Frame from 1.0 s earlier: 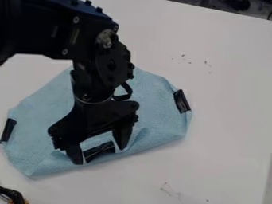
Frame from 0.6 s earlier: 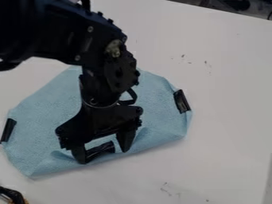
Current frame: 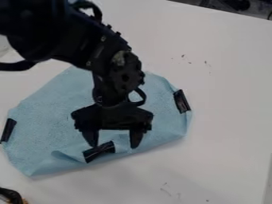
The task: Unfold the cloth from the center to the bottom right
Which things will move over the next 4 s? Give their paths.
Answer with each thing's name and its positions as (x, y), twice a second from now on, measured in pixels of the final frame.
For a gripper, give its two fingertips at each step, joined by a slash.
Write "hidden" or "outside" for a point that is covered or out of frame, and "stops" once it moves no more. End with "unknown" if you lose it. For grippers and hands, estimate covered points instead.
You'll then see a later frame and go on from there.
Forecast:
light blue cloth with black taped corners: (94, 119) (94, 119) (94, 119) (94, 119) (94, 119) (94, 119) (93, 125) (92, 137) (94, 144)
black robot gripper: (94, 147)/(134, 148) (99, 150)/(136, 155) (98, 158)/(133, 160) (98, 158)/(129, 161) (103, 158)/(115, 158) (108, 154)/(117, 154) (111, 174)/(122, 173) (109, 199)/(129, 195) (104, 198)/(139, 191)

